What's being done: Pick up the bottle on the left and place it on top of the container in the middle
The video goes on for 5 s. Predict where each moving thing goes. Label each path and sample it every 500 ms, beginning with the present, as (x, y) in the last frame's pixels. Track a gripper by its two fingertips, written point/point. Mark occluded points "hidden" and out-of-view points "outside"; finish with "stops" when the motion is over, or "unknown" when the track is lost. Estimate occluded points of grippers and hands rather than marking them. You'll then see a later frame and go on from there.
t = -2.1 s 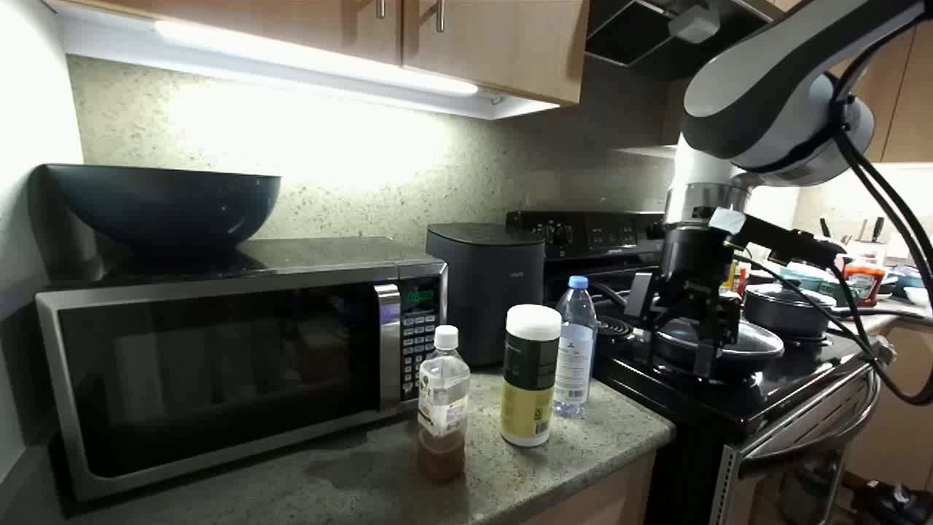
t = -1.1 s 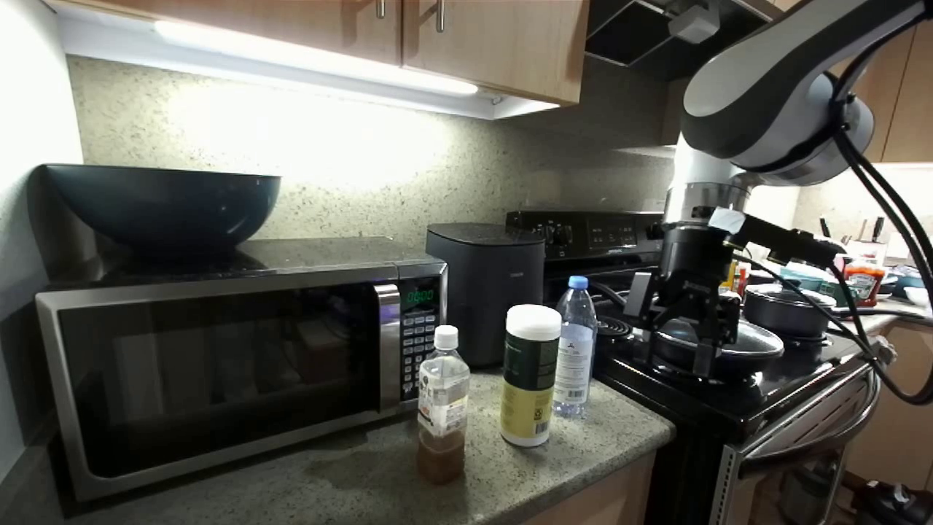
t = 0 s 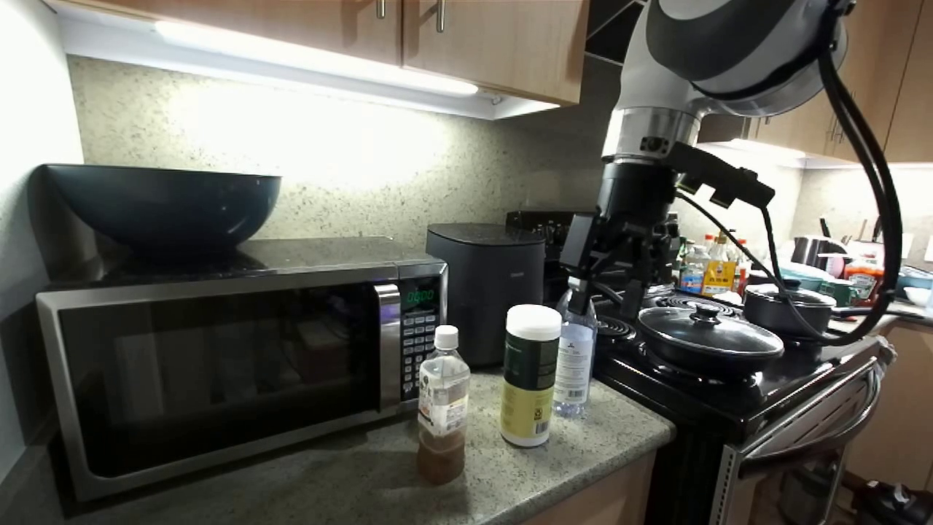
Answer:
gripper: (627, 316)/(578, 314) (592, 307)/(542, 310) (539, 319)/(484, 335) (533, 322)/(478, 338) (494, 309)/(433, 325) (471, 304)/(408, 316) (469, 302)/(407, 309) (474, 303)/(414, 305) (478, 307)/(418, 310) (479, 325)/(419, 329) (468, 336)/(421, 339)

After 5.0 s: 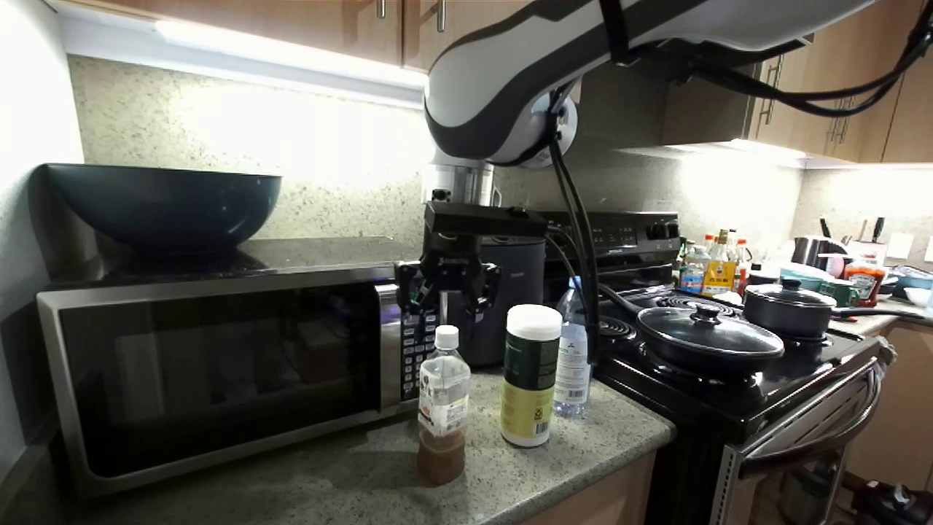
clear bottle with brown liquid: (443, 408) (441, 410) (433, 397) (428, 351) (453, 281) (469, 265) (490, 260) (535, 241) stops
gripper: (468, 336)/(421, 339) (455, 339)/(433, 340) (452, 339)/(430, 339) (446, 280)/(423, 278) (485, 196)/(460, 192) (493, 191)/(468, 187) (511, 185)/(487, 182) (561, 169)/(538, 168) (563, 171)/(540, 170) (550, 175)/(527, 173) (557, 176)/(535, 174)

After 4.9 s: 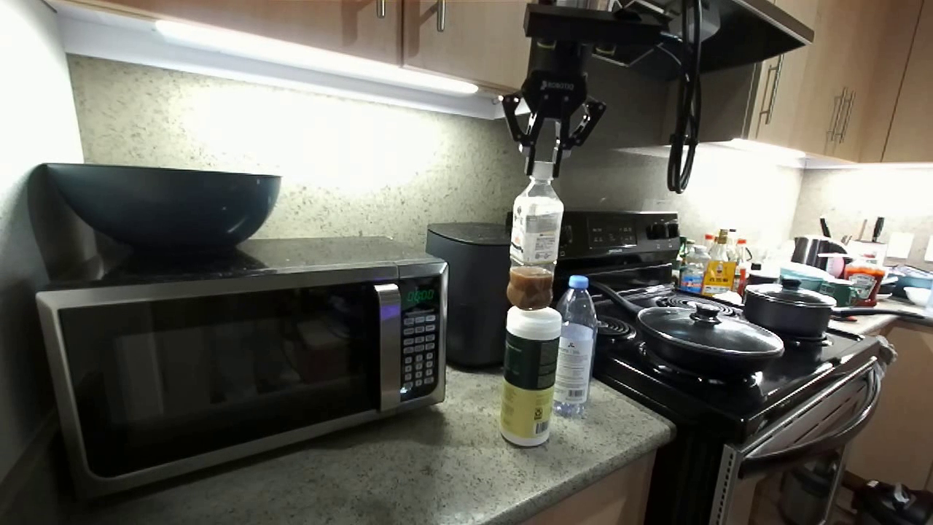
clear bottle with brown liquid: (535, 242) (540, 245) (543, 248) (534, 249) (532, 248) (534, 242) (550, 236) (555, 239) (552, 248) stops
gripper: (553, 175)/(531, 174) (563, 182)/(541, 181) (558, 183)/(537, 182) (549, 182)/(527, 181) (548, 182)/(526, 181) (550, 176)/(529, 174) (568, 165)/(545, 164) (572, 167)/(549, 166) (568, 178)/(545, 177) stops

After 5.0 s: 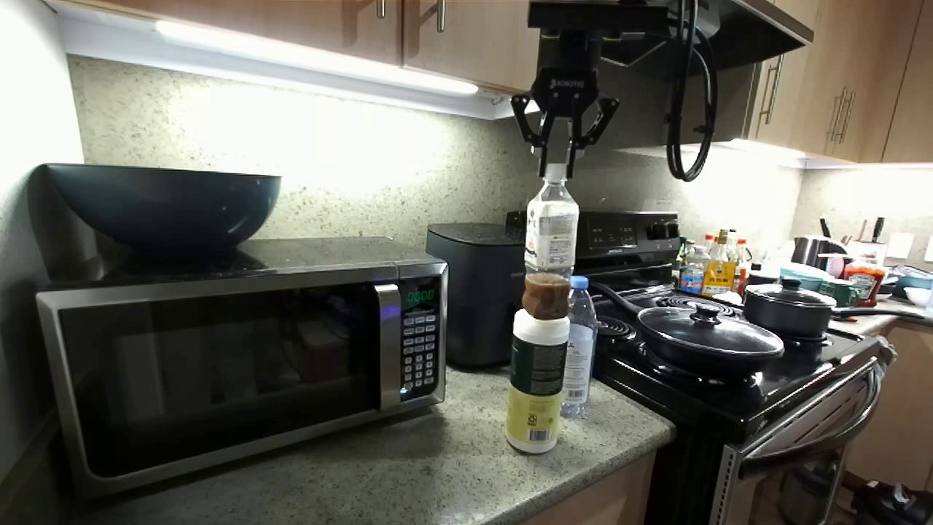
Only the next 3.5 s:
gripper: (567, 177)/(544, 176) (562, 179)/(540, 178) (558, 177)/(536, 176) (562, 178)/(540, 177) (562, 181)/(540, 180) (568, 182)/(536, 181) (582, 175)/(523, 173) (588, 131)/(526, 123)

